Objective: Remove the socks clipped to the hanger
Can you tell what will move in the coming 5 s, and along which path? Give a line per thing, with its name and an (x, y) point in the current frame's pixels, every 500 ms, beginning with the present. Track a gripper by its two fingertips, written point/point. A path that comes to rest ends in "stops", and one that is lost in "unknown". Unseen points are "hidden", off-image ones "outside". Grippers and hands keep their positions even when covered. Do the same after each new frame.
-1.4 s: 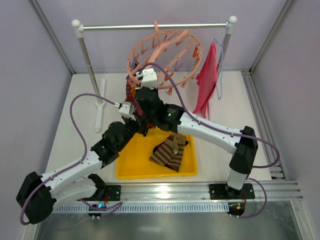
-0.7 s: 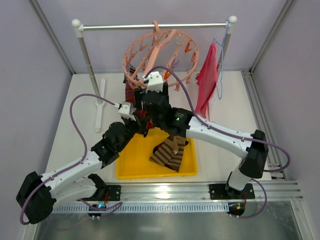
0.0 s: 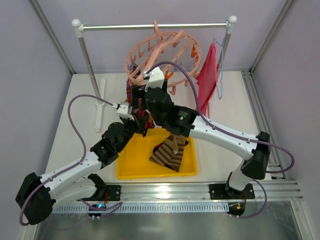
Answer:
red and black argyle sock: (145, 115) (144, 115) (143, 116) (143, 116) (143, 116) (144, 120) (148, 136) (155, 148) (158, 154) (162, 159) (162, 159)
maroon sock with purple toe: (135, 101) hidden hidden hidden (133, 101) (135, 104) (141, 105) stops
robot's left gripper: (147, 116)/(147, 116) (146, 115)/(146, 115) (148, 117)/(148, 117) (149, 117)/(149, 117) (149, 118)/(149, 118) (149, 123)/(149, 123) (149, 134)/(149, 134) (154, 138)/(154, 138) (166, 151)/(166, 151) (159, 156)/(167, 161) (143, 143)/(159, 149)
robot's right gripper: (133, 94)/(152, 89) (132, 96)/(150, 92) (130, 99)/(148, 95) (134, 94)/(147, 92) (140, 91)/(144, 91) (140, 91)/(150, 90) (144, 103)/(164, 99) (163, 112)/(183, 109) (185, 115)/(204, 117) (186, 116)/(205, 118) (189, 117)/(208, 119)

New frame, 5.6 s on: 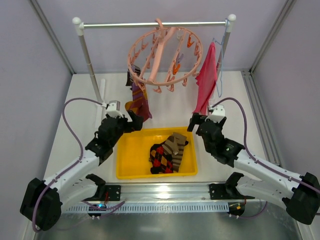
maroon sock with purple toe: (142, 104) (143, 104) (143, 104) (145, 104) (146, 108) (147, 114) (147, 118) (147, 118) (147, 118) (150, 129) (158, 136)
maroon sock with orange toe: (135, 98) (136, 98) (136, 97) (134, 97) (135, 98) (136, 100) (138, 103) stops
second dark brown sock, striped cuff: (133, 82) (131, 83) (132, 83) (133, 81) (132, 83) (131, 85) stops
robot's left gripper: (128, 118)/(143, 117) (139, 114)/(153, 113) (142, 108)/(157, 106) (151, 108)/(151, 108) (154, 117)/(154, 117) (150, 122)/(150, 122) (149, 128)/(149, 128) (150, 129)/(150, 129) (150, 129)/(150, 129) (150, 130)/(150, 130) (155, 134)/(155, 134)
robot's right gripper: (191, 119)/(210, 121) (191, 118)/(209, 120) (192, 117)/(209, 119) (190, 118)/(207, 120) (184, 121)/(201, 120) (166, 111)/(185, 108) (142, 103)/(162, 97) (135, 101)/(155, 95) (134, 97)/(152, 92) (142, 93)/(146, 92) (143, 104)/(162, 100)

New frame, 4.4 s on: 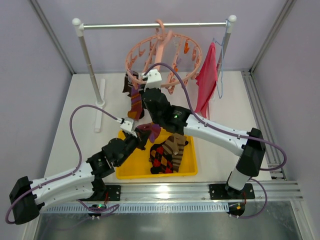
pink round clip hanger: (163, 59) (166, 59) (168, 58) (169, 57) (170, 57) (170, 57) (170, 56) (170, 56) (169, 56) (170, 56) (168, 57)
maroon sock with purple toe: (149, 127) (156, 135) (164, 142) (155, 150) (148, 154) (146, 155) stops
maroon sock with orange toe: (136, 104) (138, 103) (141, 102) (140, 103) (140, 104) (140, 104) (140, 104) (141, 102) (142, 102) (144, 104) (155, 108)
robot's left gripper: (150, 130)/(150, 130) (152, 132)/(152, 132) (167, 141)/(167, 141) (149, 142)/(149, 142) (132, 151)/(145, 151) (123, 147)/(141, 146) (124, 131)/(140, 128) (136, 110)/(151, 108) (139, 109)/(154, 108) (148, 107)/(148, 107) (158, 113)/(158, 113)
robot's right gripper: (143, 92)/(146, 92) (138, 100)/(157, 96) (163, 111)/(183, 109) (191, 114)/(210, 116) (191, 115)/(210, 118) (192, 116)/(211, 119) (195, 117)/(213, 120) (198, 118)/(216, 121) (197, 116)/(215, 120) (197, 116)/(215, 120) (193, 120)/(211, 122)

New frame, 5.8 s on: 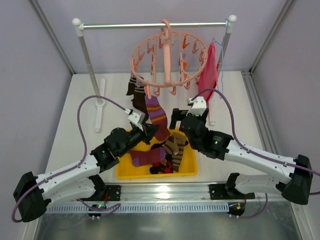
maroon sock with orange toe: (158, 118) (159, 121) (163, 124) (166, 127) (166, 127) (167, 127) (167, 127) (166, 127) (167, 127) (168, 128) (169, 133)
dark brown sock, striped cuff: (141, 101) (142, 102) (146, 105) (150, 108) (150, 108) (150, 108) (149, 108) (147, 106) (149, 107) stops
second dark brown sock, striped cuff: (134, 91) (134, 93) (136, 97) (139, 101) (139, 102) (139, 102) (138, 102) (137, 101) (140, 101) (143, 101) (143, 102)
robot's left gripper: (159, 126)/(159, 126) (159, 128)/(159, 128) (168, 139)/(169, 139) (169, 138)/(169, 138) (169, 139)/(169, 139) stops
robot's right gripper: (173, 115)/(192, 115) (157, 103)/(178, 102) (160, 104)/(181, 102) (157, 104)/(179, 102) (150, 101)/(172, 98) (149, 95)/(171, 92) (149, 92)/(171, 89) (159, 91)/(161, 91) (159, 91)/(166, 90) (152, 93)/(171, 89) (157, 91)/(174, 89)

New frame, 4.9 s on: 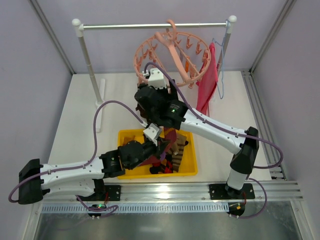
pink round clip hanger: (173, 59) (174, 60) (179, 58) stops
maroon sock with orange toe: (169, 130) (169, 140) (169, 141) (159, 136) (159, 137) (165, 154) (166, 158) stops
dark brown sock, striped cuff: (151, 106) (151, 106) (154, 102) (154, 99) (151, 97) (151, 94) stops
second dark brown sock, striped cuff: (143, 101) (144, 102) (147, 96) (146, 91) (147, 89) (148, 87) stops
robot's left gripper: (170, 140)/(170, 140) (170, 141)/(170, 141) (169, 141)/(169, 141) (160, 132)/(160, 132) (163, 140)/(163, 140) (155, 154)/(159, 156) (147, 142)/(164, 147) (122, 114)/(140, 114) (130, 96)/(146, 99) (136, 86)/(151, 92) (148, 88)/(149, 89)
robot's right gripper: (153, 93)/(172, 90) (166, 89)/(169, 89) (159, 92)/(178, 91) (171, 105)/(193, 103) (183, 115)/(204, 115) (190, 116)/(210, 118) (196, 117)/(216, 120) (197, 120)/(217, 122) (195, 119)/(214, 121) (191, 118)/(208, 119) (190, 117)/(208, 118)

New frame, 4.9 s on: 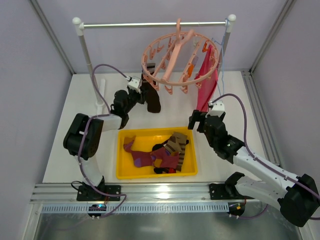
dark brown sock, striped cuff: (151, 92) (151, 92) (164, 110) (173, 127) (177, 130) (178, 132) (178, 133) (176, 137) (173, 141) (153, 146) (143, 154)
second dark brown sock, striped cuff: (149, 86) (147, 85) (151, 95) (160, 104) (162, 107) (163, 107) (163, 107) (166, 108) (169, 109) (166, 110) (160, 109)
robot's left gripper: (146, 88)/(149, 90) (150, 93)/(150, 93) (165, 117)/(165, 117) (178, 131)/(178, 131) (179, 129)/(179, 129) (180, 131)/(180, 131) (181, 132)/(181, 132) (182, 134)/(182, 134) (178, 133)/(178, 133) (151, 129)/(151, 129) (147, 150)/(147, 150)
robot's right gripper: (190, 117)/(208, 118) (191, 117)/(209, 118) (199, 118)/(216, 120) (200, 120)/(218, 121) (177, 105)/(197, 102) (169, 97)/(190, 94) (166, 97)/(188, 93) (177, 93)/(179, 92) (169, 97)/(190, 93) (185, 107)/(207, 104) (190, 116)/(212, 115)

